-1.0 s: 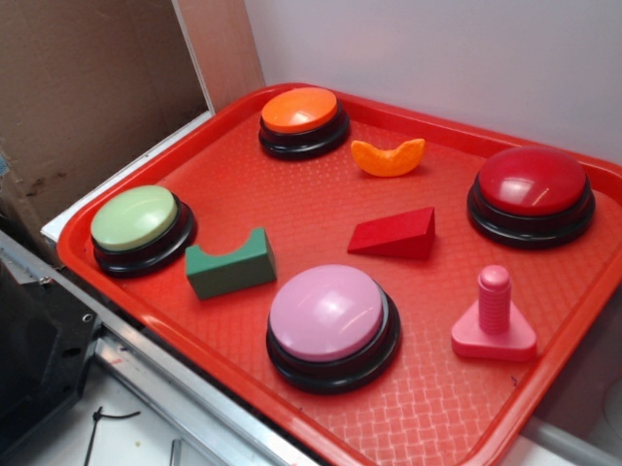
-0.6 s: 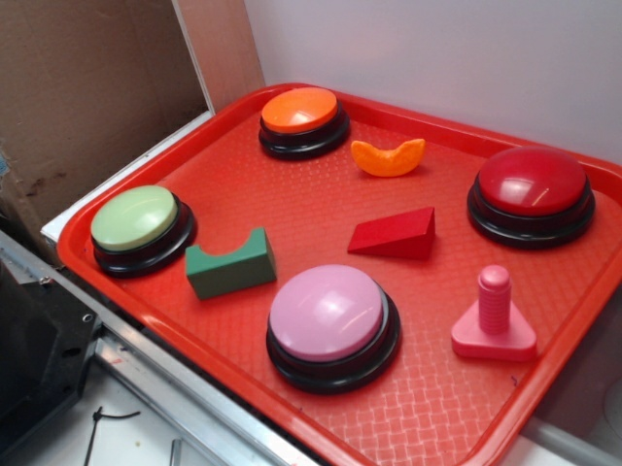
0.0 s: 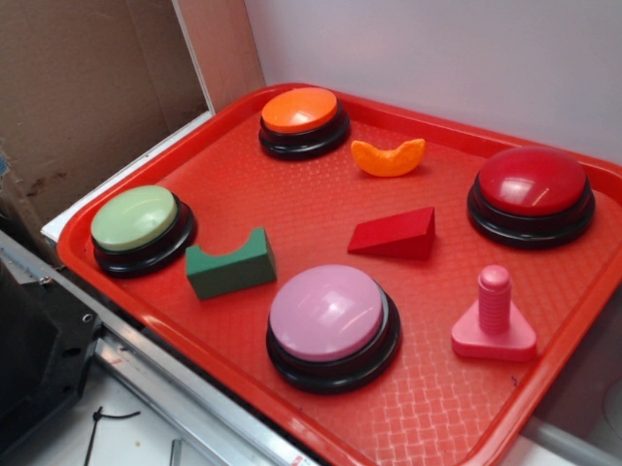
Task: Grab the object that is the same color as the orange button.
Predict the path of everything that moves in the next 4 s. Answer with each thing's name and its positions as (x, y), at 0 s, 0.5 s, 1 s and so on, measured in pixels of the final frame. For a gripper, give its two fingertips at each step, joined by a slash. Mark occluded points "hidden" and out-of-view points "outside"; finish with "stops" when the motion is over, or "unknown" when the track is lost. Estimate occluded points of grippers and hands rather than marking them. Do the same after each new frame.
orange toy fruit slice: (388, 158) (388, 158) (388, 158) (388, 158) (388, 158) (388, 158) (390, 157) (362, 131) hidden
robot's right gripper: outside outside/(276, 28) (313, 78)/(322, 124) (333, 121)/(336, 160) (358, 129)/(366, 167) (361, 156)/(368, 196) (357, 174)/(362, 196) (283, 110)/(297, 129) outside/(98, 2)

